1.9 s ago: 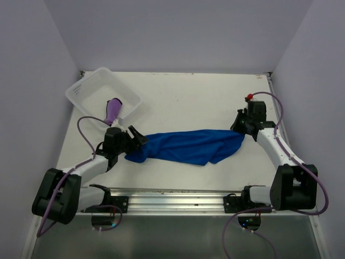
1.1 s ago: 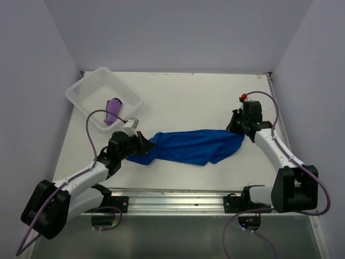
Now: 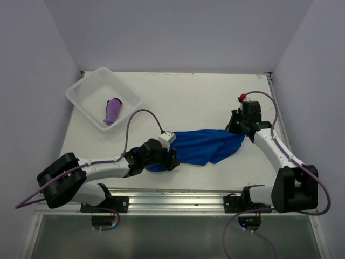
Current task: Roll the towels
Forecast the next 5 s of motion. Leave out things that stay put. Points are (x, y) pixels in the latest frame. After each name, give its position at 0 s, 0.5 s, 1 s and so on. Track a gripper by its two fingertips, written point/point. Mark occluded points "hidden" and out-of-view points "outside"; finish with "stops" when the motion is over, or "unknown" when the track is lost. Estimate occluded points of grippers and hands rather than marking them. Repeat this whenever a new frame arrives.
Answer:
blue towel: (194, 147) (193, 147) (193, 146) (193, 146) (192, 146) (193, 146) (192, 146) (190, 147) (190, 147) (190, 147) (188, 139)
robot's left gripper: (172, 158)/(179, 163) (174, 160)/(180, 163) (174, 160)/(178, 163) (176, 162)/(180, 164) (174, 165)/(175, 165) (174, 154)/(174, 154) (157, 139)/(157, 139) (157, 141)/(157, 141) (156, 140)/(156, 140) (156, 138)/(156, 138) (148, 126)/(148, 126)
robot's right gripper: (227, 128)/(227, 128) (227, 128)/(227, 128) (226, 128)/(226, 128) (226, 129)/(227, 129) (225, 128)/(228, 129) (231, 129)/(235, 130) (244, 132)/(249, 135) (244, 131)/(249, 134) (241, 130)/(245, 132) (242, 130)/(243, 130) (248, 115)/(248, 115)

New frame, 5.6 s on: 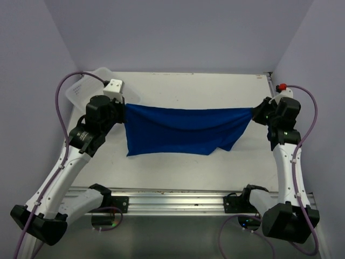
blue towel: (184, 129) (183, 123) (181, 129) (182, 132) (183, 136) (181, 133) (180, 132) (179, 135) (176, 139) stops
robot's left gripper: (126, 107)/(126, 107) (118, 104)/(118, 104) (111, 104)/(111, 104) (120, 113)/(120, 113) (124, 107)/(124, 107) (125, 99)/(125, 99) (125, 101)/(125, 101) (124, 108)/(124, 108) (124, 113)/(124, 113) (128, 116)/(128, 116) (129, 119)/(129, 119)
robot's right gripper: (252, 110)/(252, 110) (257, 100)/(257, 100) (258, 113)/(258, 113) (247, 125)/(247, 125) (242, 113)/(242, 113) (240, 110)/(240, 110) (240, 112)/(240, 112) (238, 123)/(238, 123) (235, 131)/(238, 132) (234, 130)/(237, 131) (225, 133)/(230, 135)

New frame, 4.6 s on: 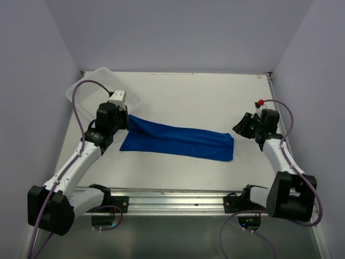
robot's right gripper: (233, 128)/(237, 130) (225, 134)/(229, 136) (227, 131)/(231, 132) (226, 131)/(229, 132) (228, 129)/(228, 129) (226, 127)/(230, 128) (225, 130)/(229, 130) (225, 131)/(228, 131) (226, 132)/(229, 132) (228, 133)/(228, 133) (229, 126)/(229, 126)

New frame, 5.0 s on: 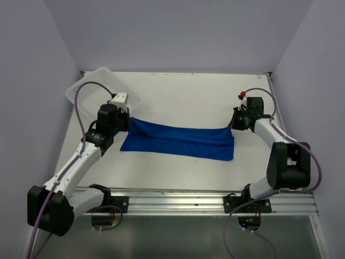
blue towel: (177, 140) (176, 141) (176, 141) (176, 141) (176, 141) (176, 141) (177, 142) (177, 142) (182, 142) (192, 142) (204, 143)
robot's left gripper: (131, 119)/(131, 119) (131, 119)/(131, 119) (130, 121)/(130, 121) (130, 121)/(130, 121) (129, 121)/(129, 121) (130, 120)/(130, 120) (123, 120)/(133, 124) (118, 119)/(131, 122) (117, 119)/(132, 122) (131, 123)/(145, 125) (145, 136)/(156, 135)
robot's right gripper: (229, 126)/(229, 126) (230, 136)/(230, 136) (230, 139)/(230, 139) (228, 141)/(228, 141) (230, 139)/(235, 138) (230, 135)/(236, 136) (230, 139)/(240, 143) (230, 146)/(238, 150) (234, 148)/(234, 148) (256, 147)/(256, 147) (261, 134)/(270, 138)

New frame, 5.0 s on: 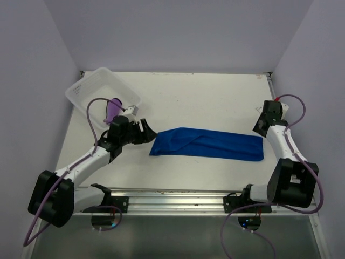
robot's left gripper: (147, 136)/(157, 135) (146, 135)/(155, 133) (123, 126)/(135, 121) (119, 128)/(132, 123) (118, 128)/(131, 123) (118, 128)/(131, 123) (118, 128)/(132, 124) (124, 134)/(138, 130) (134, 139)/(146, 137) (141, 141)/(155, 143) (148, 137)/(164, 141)
robot's right gripper: (260, 131)/(269, 136) (198, 131)/(204, 130) (159, 150)/(166, 149) (150, 150)/(159, 150) (152, 149)/(161, 149) (152, 153)/(161, 154) (154, 152)/(154, 152) (156, 140)/(156, 140) (163, 128)/(163, 128) (166, 121)/(166, 121) (164, 116)/(164, 116)

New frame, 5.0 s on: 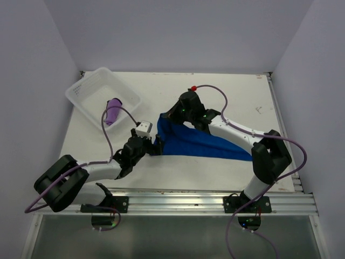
robot's left gripper: (149, 136)/(164, 141) (152, 131)/(169, 134) (147, 129)/(165, 131) (137, 127)/(155, 128) (132, 129)/(150, 130) (130, 125)/(148, 124) (127, 121)/(145, 119) (127, 122)/(145, 120) (131, 123)/(149, 122) (137, 126)/(153, 126) (143, 146)/(157, 145)
robot's right gripper: (164, 116)/(164, 116) (164, 115)/(164, 115) (165, 117)/(165, 117) (166, 119)/(166, 119) (165, 119)/(165, 119) (161, 122)/(161, 122) (155, 136)/(155, 136) (152, 149)/(152, 149) (148, 151)/(153, 154) (171, 143)/(177, 147) (221, 136)/(227, 140)

